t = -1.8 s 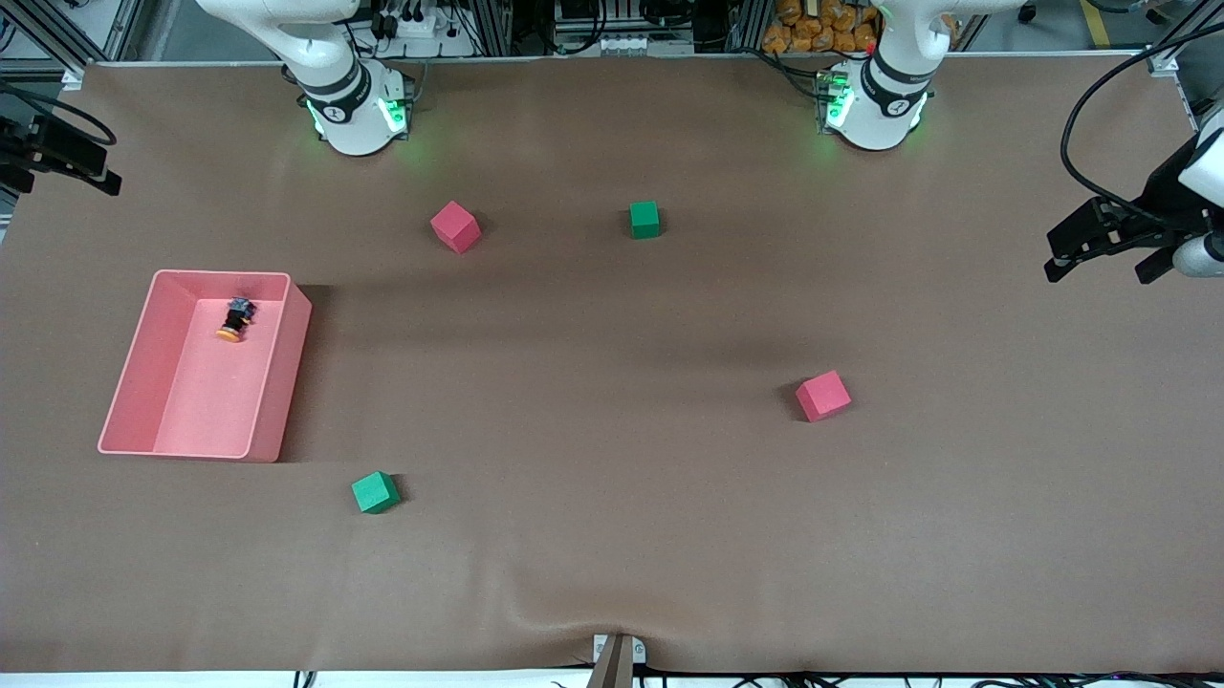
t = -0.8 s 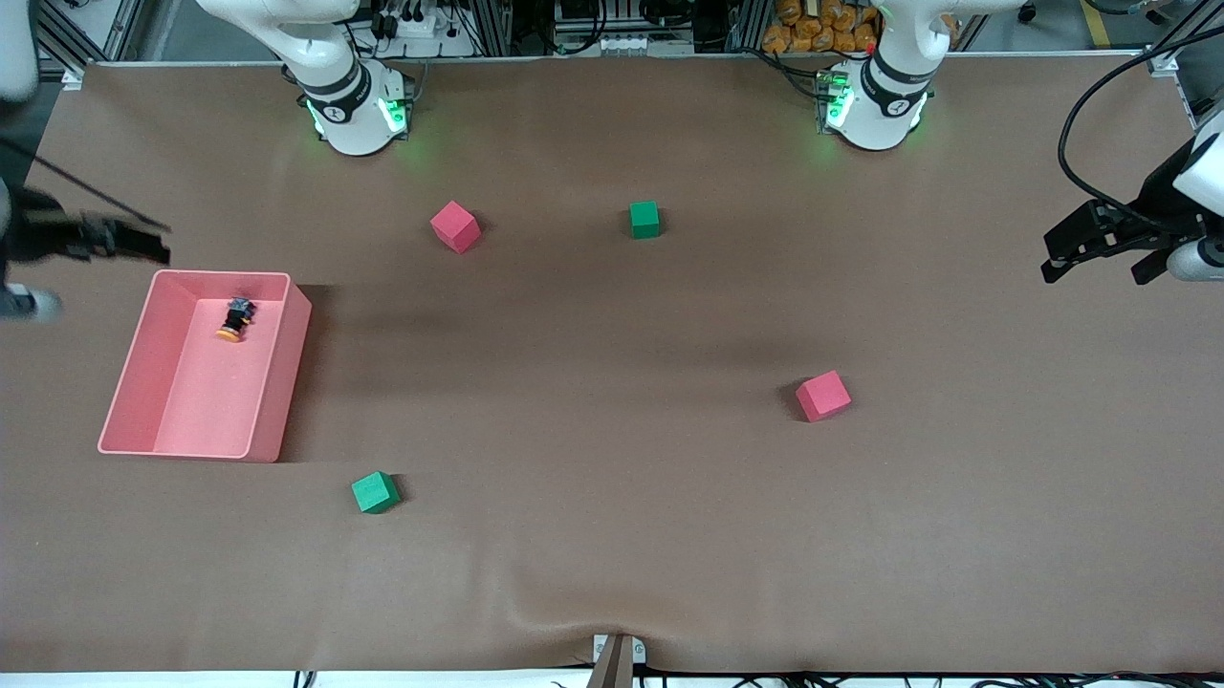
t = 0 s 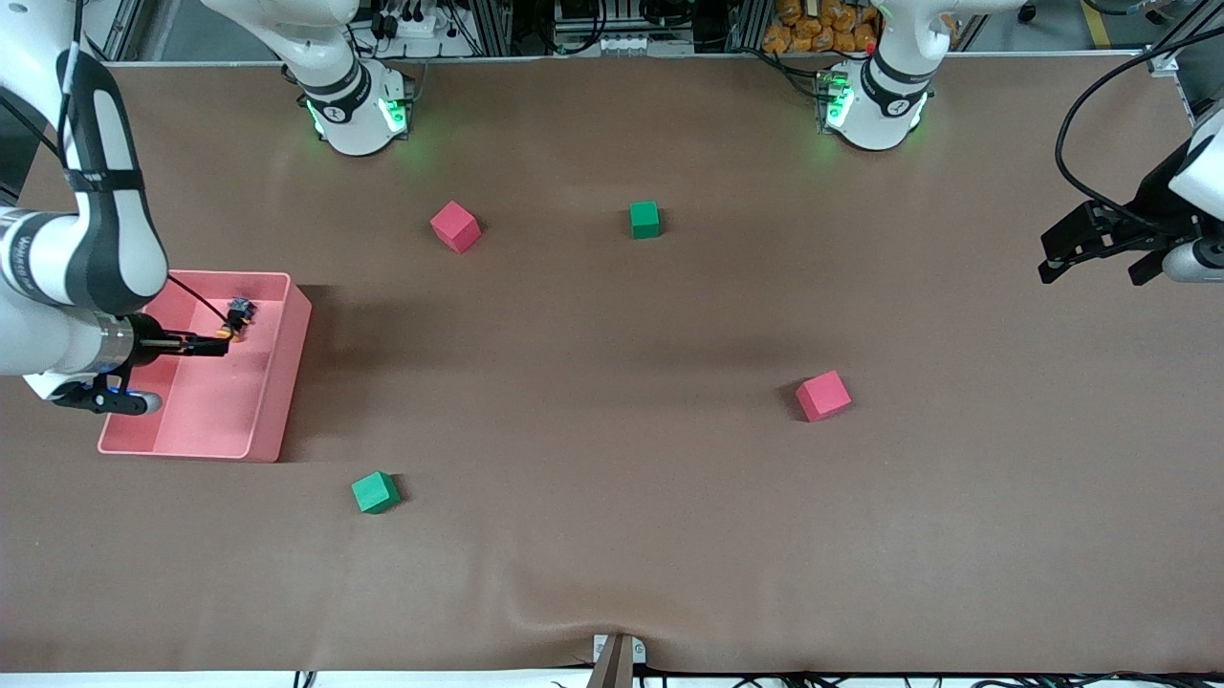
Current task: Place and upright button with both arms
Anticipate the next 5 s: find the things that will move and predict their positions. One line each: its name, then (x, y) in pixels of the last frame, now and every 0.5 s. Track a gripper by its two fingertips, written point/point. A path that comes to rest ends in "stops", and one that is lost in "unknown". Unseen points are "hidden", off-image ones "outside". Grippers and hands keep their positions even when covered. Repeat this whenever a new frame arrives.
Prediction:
black push button with orange cap: (235, 317) (235, 317) (235, 317) (235, 317) (234, 319) (226, 323) (221, 334) (299, 351) (413, 370) (526, 389) (585, 383)
robot's right gripper: (167, 338)/(222, 345) (187, 336)/(236, 338) (197, 334)/(244, 336) (196, 331)/(242, 333) (216, 330)/(238, 331) (214, 334)/(233, 334) (200, 352)/(222, 348) (277, 364)/(301, 357) (430, 369)/(453, 360) (516, 406)/(538, 398) (580, 394)/(600, 388)

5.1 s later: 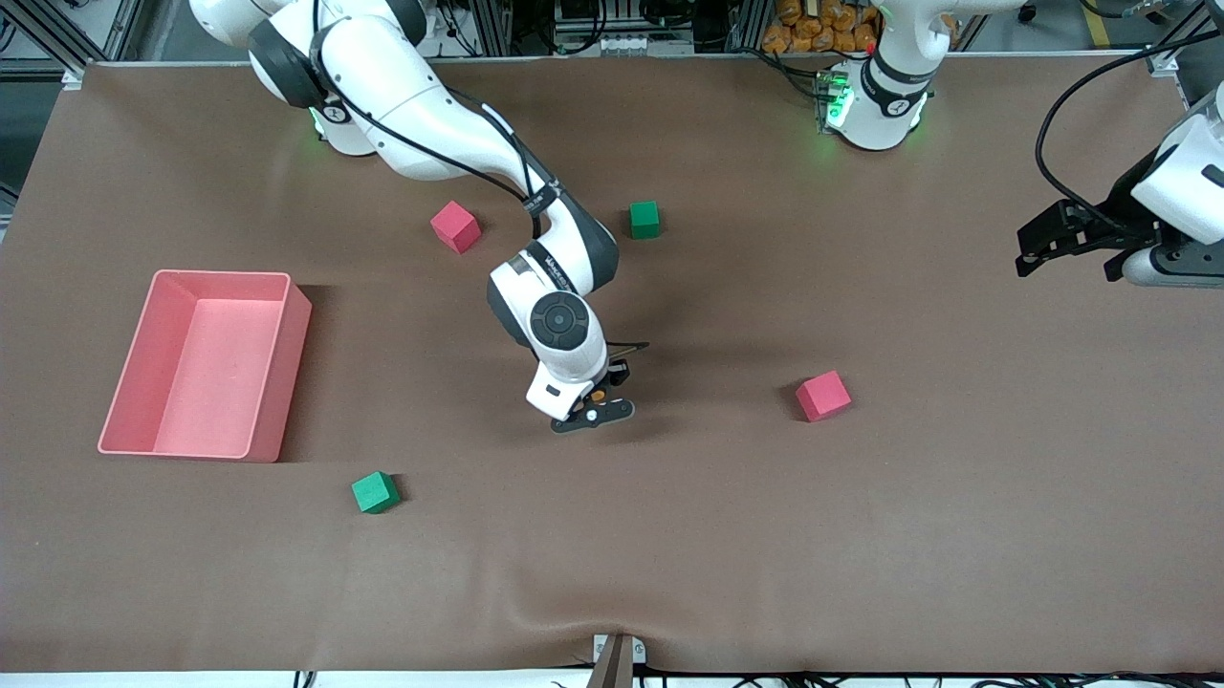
robot's left gripper: (1022, 271)/(1104, 274) (1008, 266)/(1088, 269) (978, 270)/(1056, 277) (936, 295)/(1006, 299) (821, 313)/(889, 313) (757, 337)/(821, 334) (697, 363)/(755, 364) (659, 371)/(715, 371) (616, 364)/(670, 362) (596, 362)/(648, 358) (585, 371)/(635, 367)
robot's right gripper: (582, 394)/(602, 389) (575, 401)/(609, 391) (555, 408)/(608, 393) (468, 396)/(529, 378) (304, 384)/(371, 374) (106, 314)/(184, 314) (53, 232)/(135, 229) (81, 227)/(158, 221) (65, 222)/(145, 216) (51, 220)/(131, 217) (50, 219)/(131, 217)

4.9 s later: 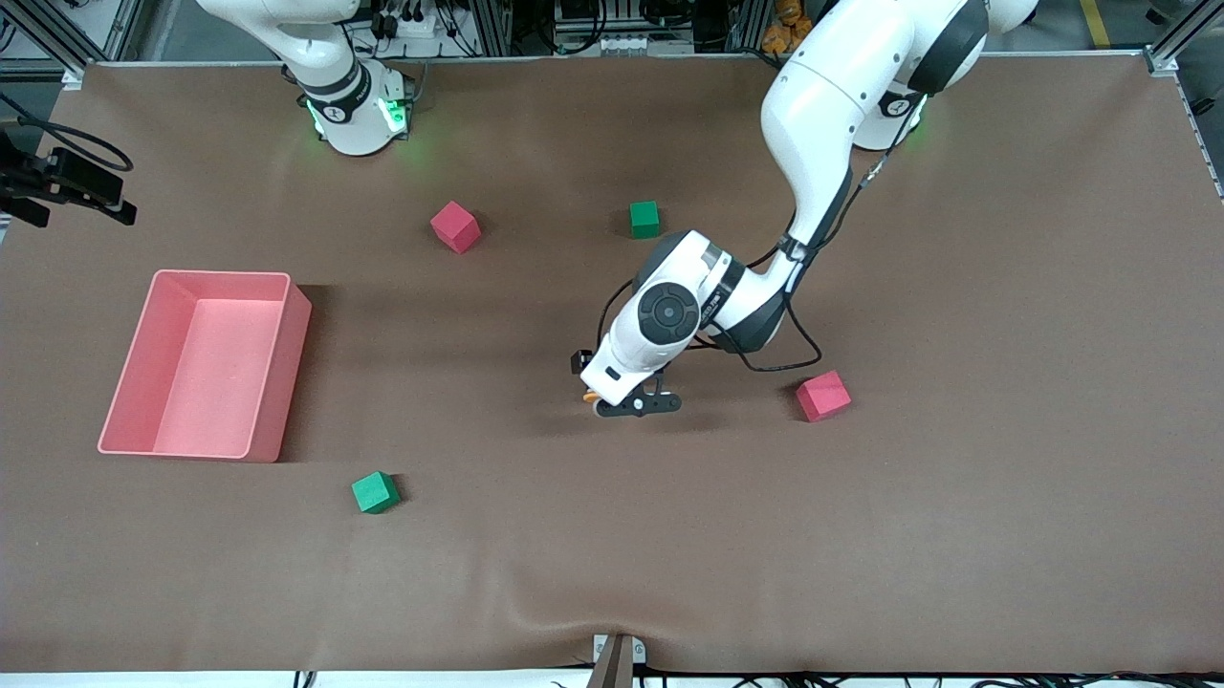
black push button with orange cap: (595, 378) hidden hidden hidden hidden hidden hidden hidden (617, 413) (599, 380) (607, 348)
robot's left gripper: (587, 371)/(636, 367) (574, 362)/(619, 362) (571, 360)/(612, 361) (577, 368)/(609, 368) (577, 369)/(608, 370) (580, 370)/(607, 370) (581, 371)/(603, 372) (579, 387)/(603, 386) (597, 405)/(621, 398) (579, 381)/(602, 370) (593, 352)/(616, 340)
robot's right gripper: (50, 219)/(131, 217) (51, 219)/(131, 217) (49, 219)/(129, 217) (49, 219)/(129, 217) (49, 219)/(129, 217) (45, 217)/(126, 216) (41, 216)/(122, 215) (29, 210)/(109, 211) (30, 209)/(110, 209) (25, 208)/(105, 209) (13, 205)/(94, 207)

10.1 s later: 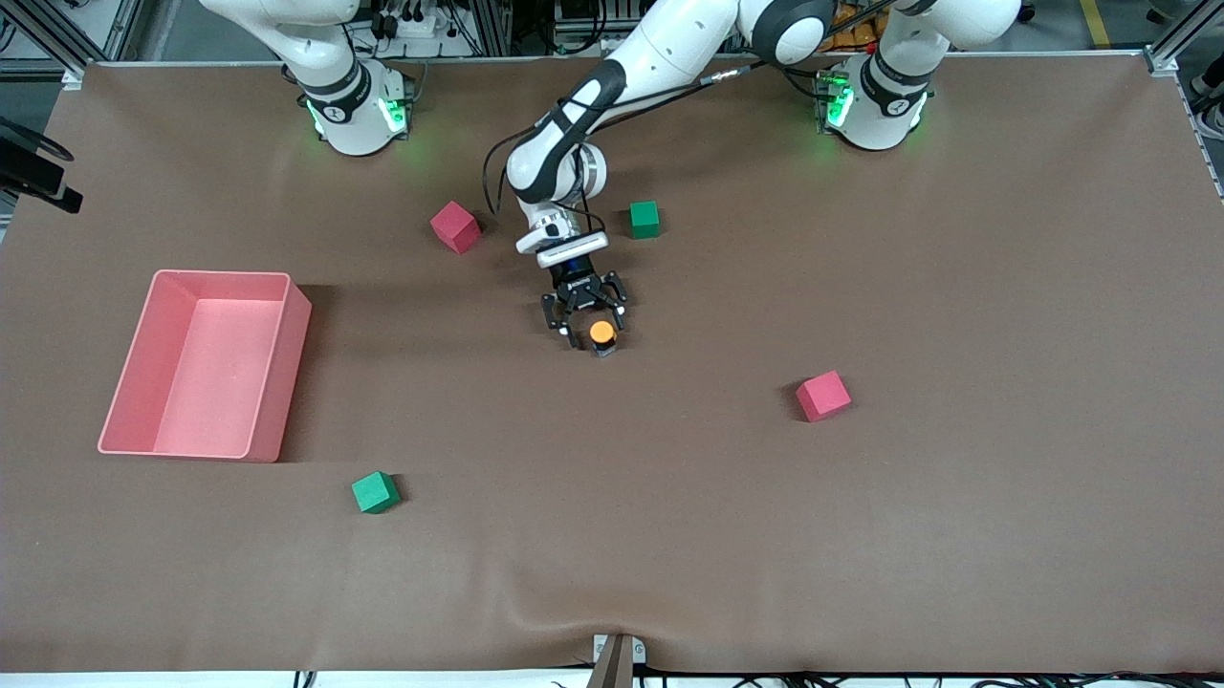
robot's left gripper: (577, 347)/(620, 330) (565, 318)/(609, 301) (549, 293)/(595, 274) (546, 290)/(596, 265) (573, 345)/(629, 317) (638, 393)/(701, 364) (755, 428)/(826, 402) (867, 393)/(942, 375) (1006, 295)/(1082, 283) (1101, 252)/(1178, 243) (1128, 246)/(1209, 236)

